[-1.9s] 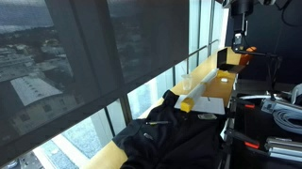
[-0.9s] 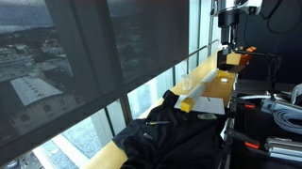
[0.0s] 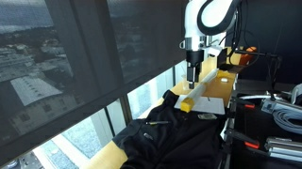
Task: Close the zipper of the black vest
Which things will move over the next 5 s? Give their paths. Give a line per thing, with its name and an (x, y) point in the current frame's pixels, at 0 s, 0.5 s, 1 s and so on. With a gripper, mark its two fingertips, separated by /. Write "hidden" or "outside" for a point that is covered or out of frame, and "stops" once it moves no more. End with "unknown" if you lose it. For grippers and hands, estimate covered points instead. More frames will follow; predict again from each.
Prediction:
gripper: (196, 82)/(192, 88) (191, 94)/(186, 101) (189, 104)/(185, 112) (187, 110)/(184, 119) (185, 111)/(181, 121) (184, 112)/(180, 122) (186, 113)/(182, 122) (186, 115)/(184, 121) (185, 118)/(185, 119) (185, 118)/(184, 119) (183, 121)/(183, 122)

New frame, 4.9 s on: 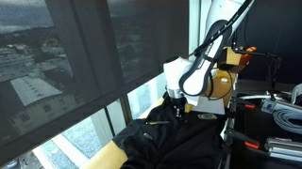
small zipper pull: (184, 122) (183, 125) (181, 127) (180, 129) (177, 131) (174, 135) (171, 140) (167, 144) (163, 149) (158, 155) (156, 162)
gripper: (183, 120)/(183, 121) (183, 124)/(182, 125) (182, 126)/(182, 127) (180, 128)/(179, 129) (177, 130)/(176, 131) (175, 133)/(175, 134) (173, 137)/(173, 138) (169, 140)/(169, 141) (165, 144)/(165, 146) (161, 149)/(161, 151) (158, 155)/(158, 157)

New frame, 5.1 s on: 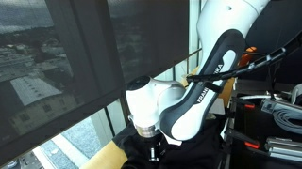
gripper: (158, 156)/(158, 157) (155, 160)/(155, 162) (153, 163)/(153, 165) (151, 166)/(151, 167) outside outside outside outside (154, 144)/(154, 167) (178, 116)/(176, 131) (195, 91)/(192, 99)

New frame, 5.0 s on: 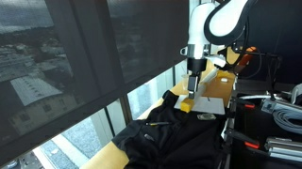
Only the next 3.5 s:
gripper: (195, 91)/(192, 99) (203, 80)/(201, 84) stops

